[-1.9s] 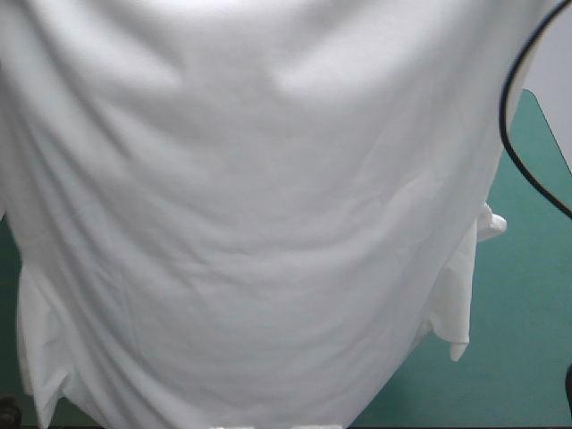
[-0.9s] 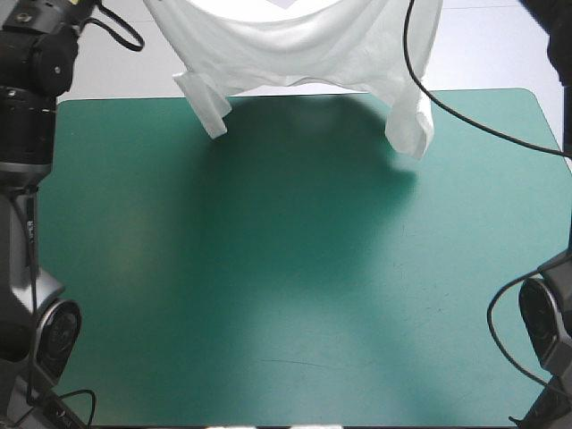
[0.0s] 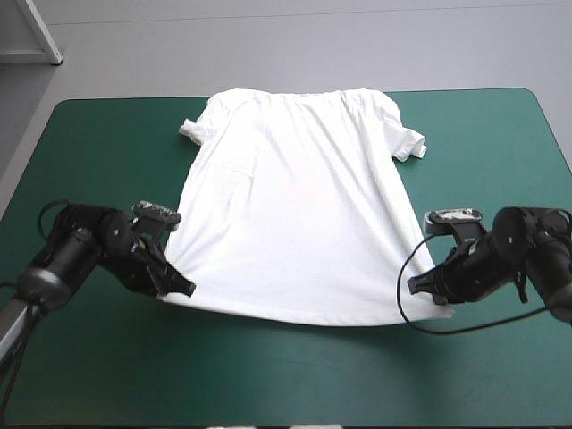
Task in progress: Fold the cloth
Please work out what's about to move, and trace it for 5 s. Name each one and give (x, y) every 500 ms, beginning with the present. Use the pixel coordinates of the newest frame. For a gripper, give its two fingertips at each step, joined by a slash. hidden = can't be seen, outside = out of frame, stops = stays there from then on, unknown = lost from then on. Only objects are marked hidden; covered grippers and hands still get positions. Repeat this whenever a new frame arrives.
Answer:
white T-shirt: (300, 211) (295, 235) (292, 247) (292, 248) (292, 248) (292, 248) (292, 248) (292, 248) (292, 248) (290, 241) (285, 187)
left gripper: (166, 285)/(164, 289) (147, 326)/(145, 330) (149, 313)/(141, 342) (171, 235)/(164, 263) (180, 178)/(176, 203) (192, 174)/(190, 197) (191, 185)/(190, 192) (190, 187)/(189, 190) (190, 187)/(189, 190) (185, 180)/(184, 183) (149, 122)/(148, 125)
right gripper: (436, 293)/(437, 297) (434, 345)/(435, 348) (423, 330)/(430, 361) (427, 298)/(434, 335) (428, 293)/(435, 331) (428, 280)/(434, 316) (407, 219)/(412, 250) (395, 197)/(398, 224) (389, 192)/(391, 208) (390, 185)/(391, 189) (408, 126)/(409, 130)

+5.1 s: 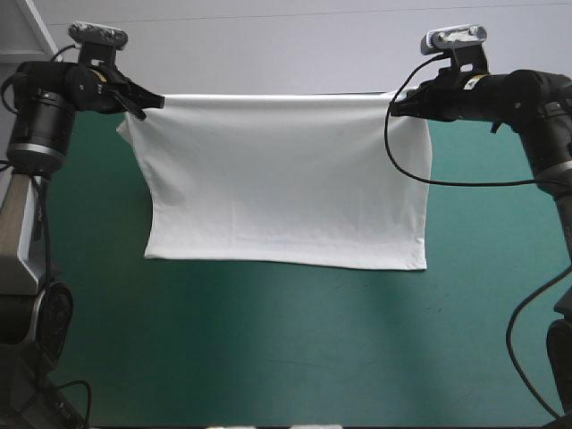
white T-shirt: (284, 173) (280, 116) (289, 78) (288, 121) (297, 166) (299, 221) (295, 253) (298, 254) (299, 259) stops
left gripper: (139, 106)/(139, 110) (106, 51)/(105, 54) (137, 32)/(136, 35) (157, 95)/(156, 98) (164, 164)/(163, 167) (151, 252)/(149, 255) (149, 287)/(144, 300) (160, 252)/(151, 280) (154, 214)/(147, 243) (152, 205)/(147, 230) (154, 230)/(150, 245)
right gripper: (413, 111)/(414, 114) (430, 45)/(431, 48) (417, 25)/(418, 29) (410, 91)/(411, 94) (418, 179)/(419, 182) (434, 266)/(435, 270) (433, 277)/(437, 291) (427, 238)/(434, 269) (429, 215)/(435, 247) (431, 203)/(437, 236) (433, 202)/(440, 235)

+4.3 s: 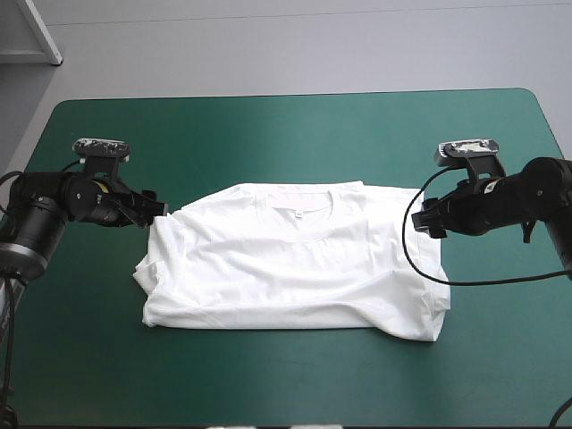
left gripper: (151, 194)/(145, 223) (153, 218)/(148, 238) (154, 243)/(152, 252) (166, 258)/(165, 261) (196, 256)/(194, 263) (220, 246)/(210, 274) (212, 217)/(201, 247) (167, 239)/(154, 270) (175, 270)/(162, 299) (183, 302)/(170, 327) (181, 321)/(179, 324)
right gripper: (430, 203)/(436, 236) (432, 202)/(439, 236) (434, 202)/(441, 235) (435, 201)/(442, 235) (435, 202)/(442, 236) (433, 205)/(440, 239) (432, 227)/(439, 262) (429, 294)/(438, 328) (430, 296)/(438, 331) (431, 299)/(437, 334) (409, 300)/(417, 332)

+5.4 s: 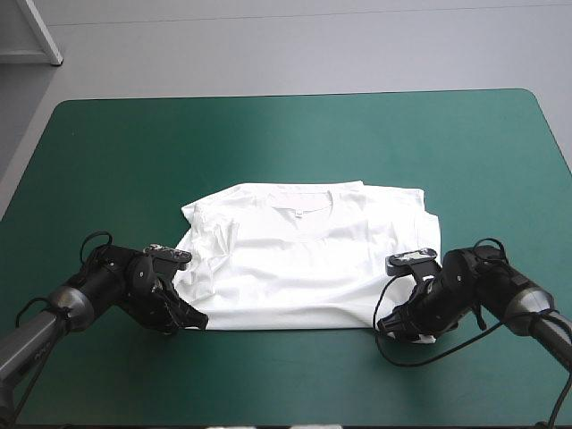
white T-shirt: (306, 261) (306, 262) (303, 255) (305, 238) (309, 217) stops
left gripper: (181, 321)/(179, 324) (181, 321)/(179, 324) (172, 297)/(170, 301) (183, 251)/(181, 255) (199, 200)/(197, 204) (207, 172)/(202, 185) (213, 150)/(205, 173) (227, 145)/(225, 149) (285, 185)/(284, 189) (294, 202)/(292, 205) (299, 210)/(297, 213)
right gripper: (396, 314)/(408, 339) (405, 331)/(408, 335) (410, 314)/(412, 317) (407, 259)/(409, 263) (402, 195)/(403, 198) (396, 166)/(399, 180) (390, 145)/(395, 172) (457, 144)/(459, 175) (459, 176)/(458, 205) (440, 192)/(438, 221) (419, 207)/(418, 228)

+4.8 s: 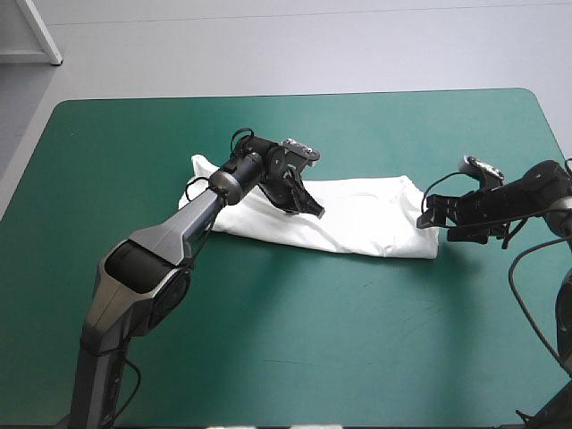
white T-shirt: (310, 214) (307, 213) (301, 208) (282, 197) (264, 196) (247, 199) (229, 202) stops
left gripper: (299, 209)/(297, 213) (300, 211)/(298, 214) (300, 211)/(299, 214) (300, 211)/(299, 214) (254, 213)/(252, 217) (194, 217)/(192, 220) (134, 220)/(132, 223) (137, 217)/(135, 220) (142, 214)/(140, 217) stops
right gripper: (428, 202)/(427, 229) (404, 216)/(404, 226) (396, 209)/(396, 214) (365, 173)/(365, 177) (310, 169)/(311, 174) (251, 178)/(252, 182) (191, 187)/(193, 190) (223, 185)/(225, 198) (257, 184)/(260, 205) (278, 189)/(281, 211) (271, 207)/(273, 213)

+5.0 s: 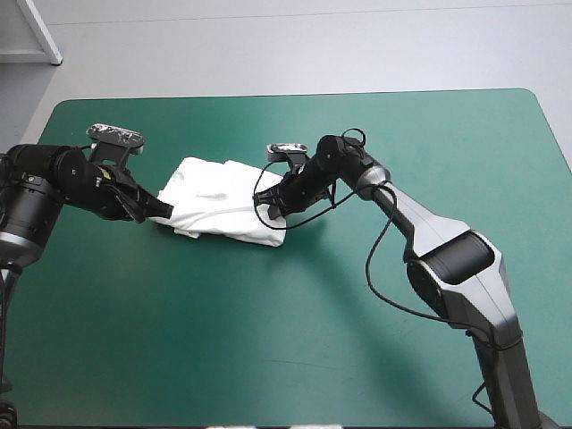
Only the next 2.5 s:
white T-shirt: (226, 202) (297, 185) (357, 172) (409, 162) (429, 158) (429, 158)
left gripper: (145, 214)/(143, 217) (145, 208)/(144, 212) (148, 204)/(146, 207) (151, 199)/(150, 203) (155, 188)/(153, 192) (156, 180)/(155, 183)
right gripper: (271, 208)/(273, 213) (336, 176)/(338, 180) (395, 158)/(396, 164) (449, 148)/(450, 160) (476, 145)/(478, 166) (482, 147)/(484, 173)

